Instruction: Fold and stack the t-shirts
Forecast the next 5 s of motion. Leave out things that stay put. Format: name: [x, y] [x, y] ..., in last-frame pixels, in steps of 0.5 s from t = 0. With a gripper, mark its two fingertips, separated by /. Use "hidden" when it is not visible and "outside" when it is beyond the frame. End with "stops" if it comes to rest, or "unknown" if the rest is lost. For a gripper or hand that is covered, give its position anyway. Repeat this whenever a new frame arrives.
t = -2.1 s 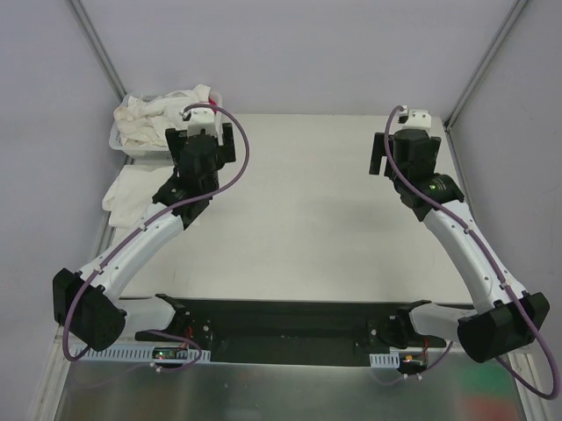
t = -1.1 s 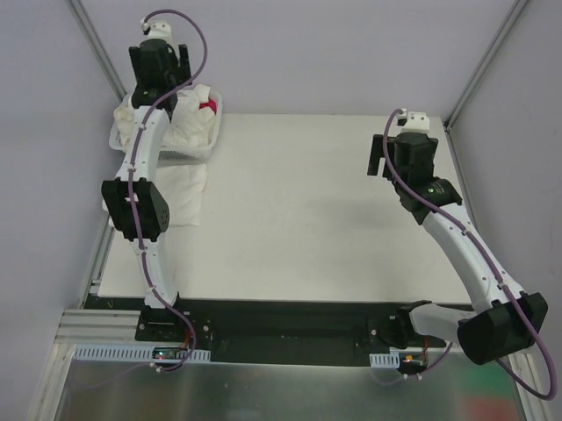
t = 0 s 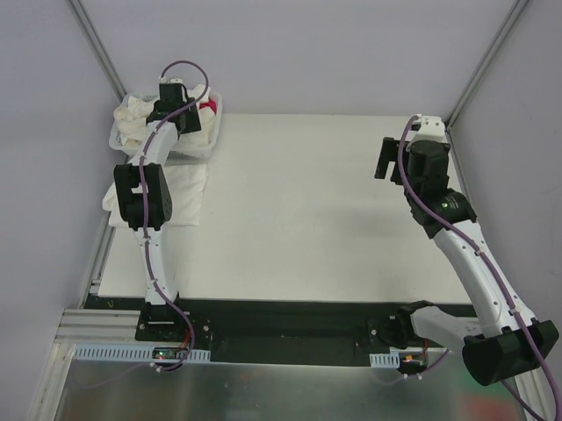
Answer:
white t-shirt: [178, 112] [178, 112] [187, 96] [224, 125] [255, 171] [270, 194] stops
robot's left gripper: [176, 130]/[194, 127] [185, 127]/[187, 127] [198, 70]/[201, 70] [259, 71]/[262, 72] [257, 129]/[288, 146] [232, 168]/[266, 176] [238, 222]/[268, 232] [276, 203]/[302, 218] [291, 211]/[313, 232] [304, 214]/[319, 229] [307, 217]/[320, 231]
robot's right gripper: [384, 160]/[419, 163] [376, 162]/[411, 165] [360, 170]/[392, 172] [357, 174]/[387, 177] [360, 173]/[390, 176] [354, 175]/[384, 178] [349, 176]/[378, 179] [349, 175]/[378, 178] [351, 175]/[380, 178] [360, 174]/[389, 178] [391, 168]/[421, 177]

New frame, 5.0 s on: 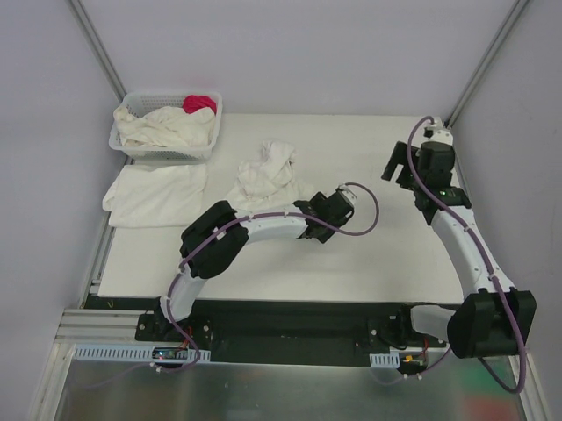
white t-shirt: [270, 194] [270, 194] [276, 183] [270, 147] [230, 148] [262, 159] [293, 170] [300, 187] [234, 219] [248, 219] [249, 219]
robot's left gripper: [307, 217]/[320, 231] [311, 225]/[311, 225] [303, 175]/[304, 176] [238, 38]/[240, 38] [223, 47]/[225, 47] [243, 33]/[244, 34] [297, 54]/[299, 55] [255, 67]/[256, 69] [220, 98]/[222, 98] [237, 120]/[255, 124] [213, 131]/[247, 134]
robot's right gripper: [388, 168]/[417, 177] [408, 169]/[437, 181] [408, 169]/[436, 181] [403, 171]/[430, 183] [393, 169]/[418, 181] [353, 178]/[377, 184] [348, 181]/[371, 185] [357, 177]/[381, 182] [360, 175]/[384, 180] [366, 177]/[390, 183] [347, 180]/[370, 184]

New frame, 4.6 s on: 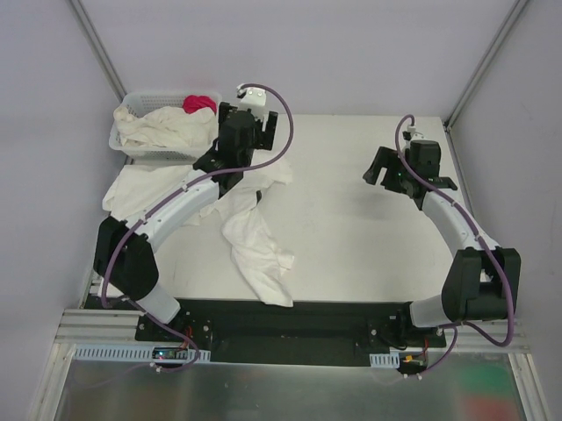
robot's left gripper: [233, 120]/[264, 127] [200, 143]/[235, 142] [171, 194]/[199, 181] [161, 207]/[184, 188] [171, 213]/[190, 193] [171, 213]/[188, 194] [175, 202]/[191, 183] [176, 204]/[190, 188] [187, 197]/[187, 196] stops
robot's right gripper: [365, 176]/[389, 183] [344, 181]/[367, 184] [347, 176]/[371, 179] [357, 173]/[381, 178] [361, 173]/[384, 177] [362, 173]/[385, 178] [363, 173]/[385, 178] [363, 174]/[384, 179] [362, 175]/[381, 180] [328, 209]/[348, 211] [295, 267]/[313, 264]

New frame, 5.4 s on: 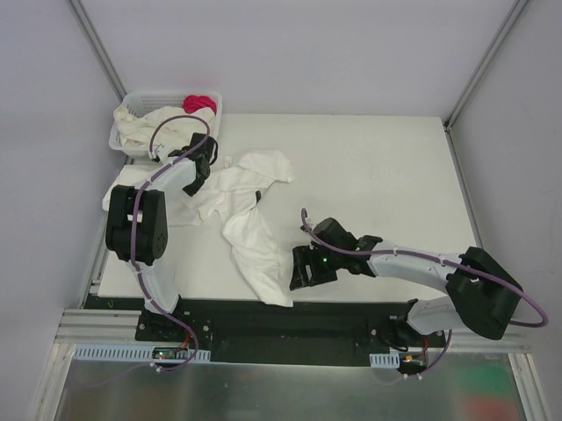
white t-shirt: [249, 219] [249, 219] [248, 218] [248, 217] [254, 214] [273, 203] [297, 196] [309, 184] [316, 169] [309, 154] [297, 153]
robot's left gripper: [185, 191]/[186, 191] [185, 190]/[185, 189] [185, 185]/[185, 184] [184, 185]/[185, 184] [186, 186]/[187, 186] [196, 185]/[197, 185] [208, 186]/[209, 186] [218, 172]/[219, 172] [219, 118]/[220, 118] [204, 61]/[206, 61] [173, 58]/[175, 58]
robot's right gripper: [291, 288]/[308, 285] [274, 307]/[290, 300] [278, 307]/[291, 301] [286, 297]/[286, 297] [313, 264]/[313, 264] [358, 231]/[358, 231] [408, 211]/[408, 211] [416, 181]/[416, 181] [418, 150]/[418, 150] [446, 96]/[446, 96] [438, 81]/[438, 81]

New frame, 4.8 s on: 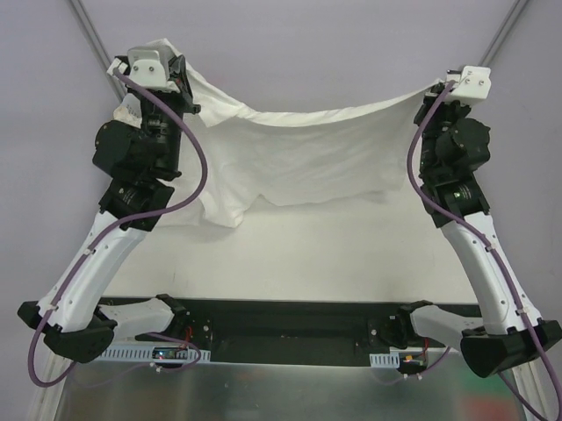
white t-shirt: [294, 151] [303, 158] [303, 145] [300, 158] [297, 171] [294, 184] [289, 168] [289, 164] [299, 164] [300, 156] [295, 163]
robot's left gripper: [180, 54]/[181, 54] [147, 64]/[149, 64] [102, 13]/[105, 13] outside outside [108, 39]/[111, 40] [93, 46]/[96, 47] [115, 39]/[117, 40] [138, 34]/[140, 35] [113, 25]/[115, 26] [103, 48]/[105, 49]
robot's right gripper: [438, 82]/[438, 82] [474, 71]/[474, 71] outside outside outside [501, 31]/[501, 31] outside [512, 47]/[512, 47] [489, 67]/[489, 67] [515, 62]/[515, 62] [516, 82]/[516, 82]

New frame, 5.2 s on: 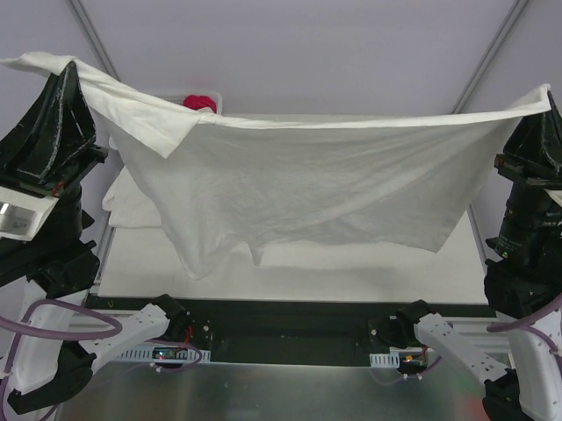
white t-shirt: [294, 171] [285, 188] [307, 180] [304, 187] stops
robot's left gripper: [68, 55]/[70, 56] [71, 54]/[74, 54] [197, 29]/[199, 29] [205, 61]/[243, 67] [196, 80]/[236, 82] [221, 155]/[253, 158] [228, 219]/[257, 222] [227, 255]/[254, 258] [234, 271]/[256, 278] [246, 268]/[260, 274] [252, 267]/[261, 271]
robot's right gripper: [538, 86]/[538, 86] [534, 86]/[534, 86] [459, 56]/[459, 56] [423, 74]/[448, 76] [406, 84]/[429, 86] [371, 147]/[385, 150] [360, 197]/[367, 200] [364, 208]/[368, 209] [367, 201]/[370, 203] stops

